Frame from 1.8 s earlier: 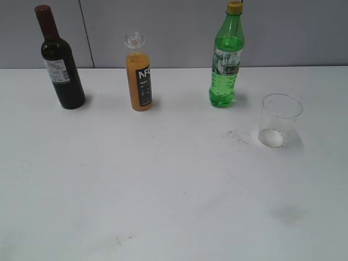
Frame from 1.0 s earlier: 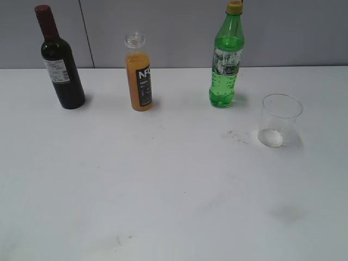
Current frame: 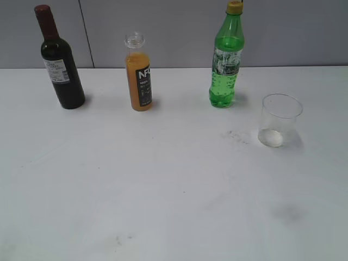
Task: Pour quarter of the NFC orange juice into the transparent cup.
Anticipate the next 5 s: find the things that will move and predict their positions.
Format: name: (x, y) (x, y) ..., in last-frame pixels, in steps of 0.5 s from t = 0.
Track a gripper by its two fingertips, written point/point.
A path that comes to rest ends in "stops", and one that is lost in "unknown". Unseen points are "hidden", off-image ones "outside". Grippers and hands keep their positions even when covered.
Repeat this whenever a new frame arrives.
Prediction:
transparent cup: (278, 120) (278, 120) (278, 120) (278, 120) (278, 120) (276, 119) (272, 113) (271, 109) (270, 108) (267, 109) (248, 120)
robot's right gripper: outside outside (313, 96)/(347, 91) (289, 145)/(319, 139) (276, 141)/(303, 138) (263, 135)/(288, 132) (259, 126)/(282, 122) (253, 121)/(280, 117) (252, 113)/(278, 107) (253, 113)/(274, 109) (234, 121)/(252, 109)

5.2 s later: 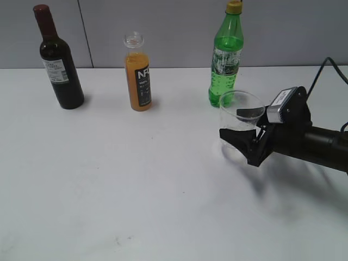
transparent cup: (239, 126) (174, 121) (135, 122) (135, 135) (136, 142) (136, 140) stops
robot's right gripper: (223, 133)/(236, 115) (152, 139)/(160, 115) (121, 142)/(128, 119) (124, 149)/(129, 126) (127, 159)/(133, 137) (129, 167)/(136, 141) (143, 166)/(150, 139) (159, 160)/(165, 136) (168, 131)/(178, 108) (198, 69)/(217, 47) (344, 5)/outside

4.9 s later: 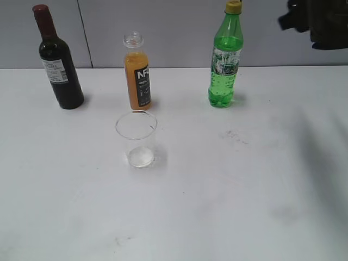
robot's right gripper: (315, 6)/outside outside (341, 48)/outside outside outside outside outside stops

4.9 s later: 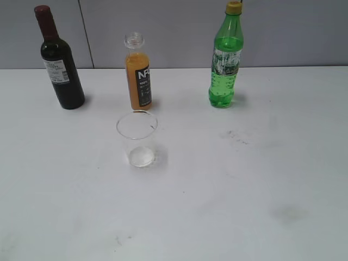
robot's left gripper: outside outside outside outside outside outside outside outside outside (17, 36)/(48, 41) (85, 67)/(104, 81)

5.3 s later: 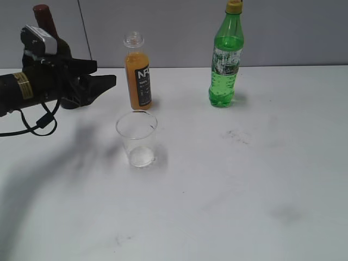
NFC orange juice bottle: (138, 73) (138, 73) (138, 73) (137, 73) (135, 71) (132, 71) (123, 73) (101, 74) (82, 76) (78, 85) (83, 89)
robot's left gripper: (99, 64)/(115, 78) (119, 65)/(134, 79) (133, 70)/(148, 83) (133, 75)/(148, 87) (131, 74)/(147, 86) (134, 73)/(146, 82) (122, 79)/(135, 88) (100, 75)/(115, 88) (64, 70)/(80, 88) (67, 88)/(80, 108) (72, 85)/(85, 107)

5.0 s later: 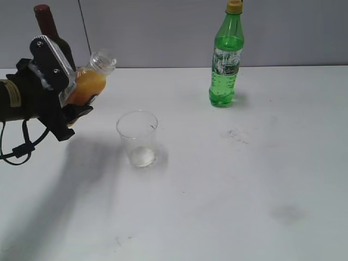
NFC orange juice bottle: (85, 89) (69, 89) (69, 88) (75, 87) (79, 89) (81, 91) (83, 93) (85, 95) stops
robot's left gripper: (74, 85)/(87, 107) (57, 80)/(70, 104) (70, 79)/(80, 104) (66, 75)/(76, 100) (69, 75)/(78, 101) (72, 78)/(79, 104) (74, 79)/(79, 105) (76, 82)/(80, 107) (76, 81)/(80, 106) (77, 81)/(79, 106) (78, 78)/(80, 103)

